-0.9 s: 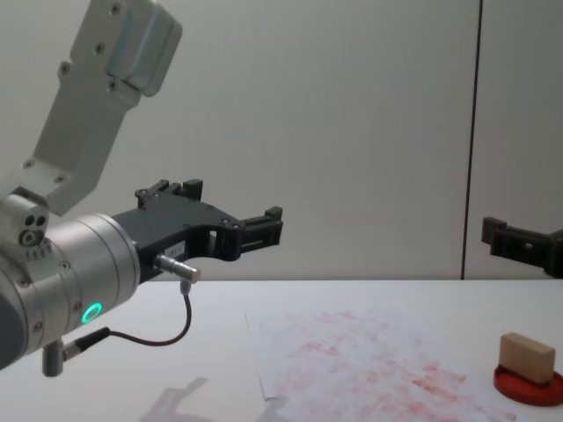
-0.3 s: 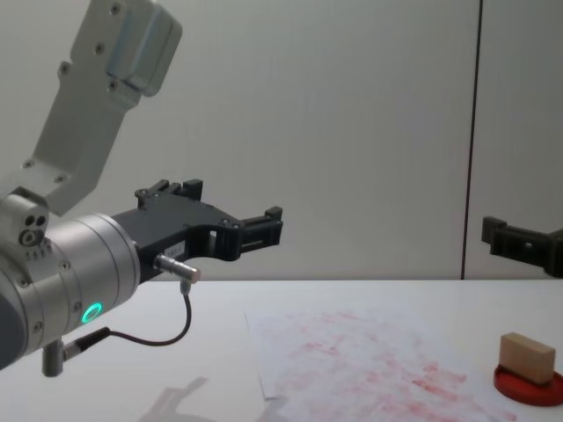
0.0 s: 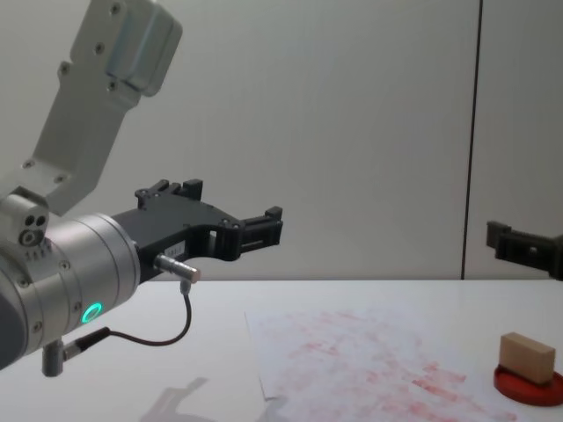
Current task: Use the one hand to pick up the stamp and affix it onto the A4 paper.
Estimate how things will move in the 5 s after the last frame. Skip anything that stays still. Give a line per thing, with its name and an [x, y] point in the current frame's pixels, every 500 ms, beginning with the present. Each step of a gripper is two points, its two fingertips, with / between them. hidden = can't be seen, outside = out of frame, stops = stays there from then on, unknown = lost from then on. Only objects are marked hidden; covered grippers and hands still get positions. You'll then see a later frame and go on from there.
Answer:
wooden block stamp: [527, 359] [527, 359] [527, 359] [527, 359] [527, 357] [517, 345] [473, 321] [432, 339] [418, 367] [413, 383] [417, 377]
right gripper: [492, 235]/[561, 219] [506, 280]/[561, 261] [508, 325]/[561, 302] [513, 342]/[553, 327] [519, 350]/[545, 342] [516, 338]/[534, 333] [476, 313]/[494, 308] [434, 331]/[452, 325] [419, 359]/[436, 352] [413, 375]/[430, 367] [418, 369]/[435, 361]

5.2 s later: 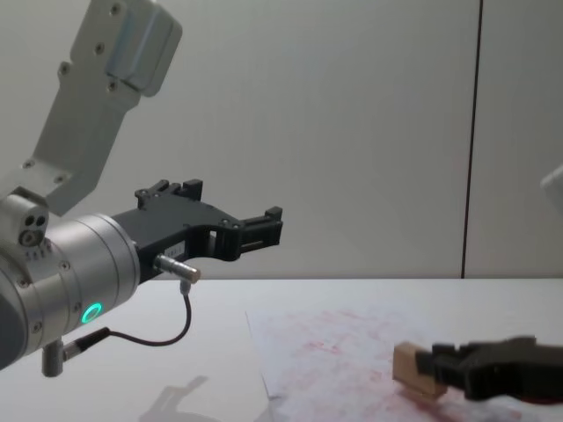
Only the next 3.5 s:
wooden block stamp: [420, 371] [460, 341] [500, 310] [521, 337] [530, 351] [532, 355] [533, 360] [534, 362]
right gripper: [421, 362]/[437, 355] [461, 333]/[478, 327] [501, 303]/[519, 298] [522, 329]/[538, 324] [531, 343]/[548, 338] [522, 334]/[554, 323] [513, 325]/[560, 309] [508, 319]/[561, 300]

